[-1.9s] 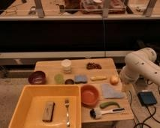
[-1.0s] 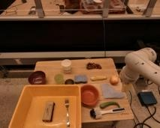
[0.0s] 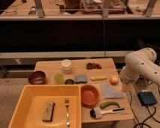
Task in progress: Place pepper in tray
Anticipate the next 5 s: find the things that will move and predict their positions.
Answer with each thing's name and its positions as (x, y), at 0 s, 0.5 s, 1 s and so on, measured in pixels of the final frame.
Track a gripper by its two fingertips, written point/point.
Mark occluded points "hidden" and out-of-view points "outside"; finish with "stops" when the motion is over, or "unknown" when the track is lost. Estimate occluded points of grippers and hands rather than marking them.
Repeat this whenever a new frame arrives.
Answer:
robot's right gripper: (124, 91)/(120, 76) (124, 91)/(120, 76) (124, 91)/(120, 76) (120, 97)/(116, 81) (119, 101)/(113, 85) (117, 105)/(112, 90) (116, 106)/(111, 92) (114, 107)/(109, 94) (112, 109)/(108, 96) (111, 106)/(108, 99) (111, 107)/(108, 99)

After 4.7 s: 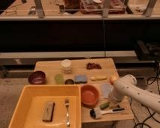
green chili pepper: (110, 105) (110, 105) (110, 105) (110, 105) (110, 105) (110, 105) (110, 102) (110, 100) (104, 93) (87, 91) (71, 95)
robot's right gripper: (111, 107)/(108, 99) (111, 107)/(108, 99) (111, 107)/(108, 99) (112, 108)/(108, 97) (112, 109)/(108, 97) (112, 109)/(108, 98) (110, 106)/(108, 100) (111, 101)/(109, 95) (106, 93)/(103, 87) (88, 92)/(85, 86) (73, 96)/(69, 90)

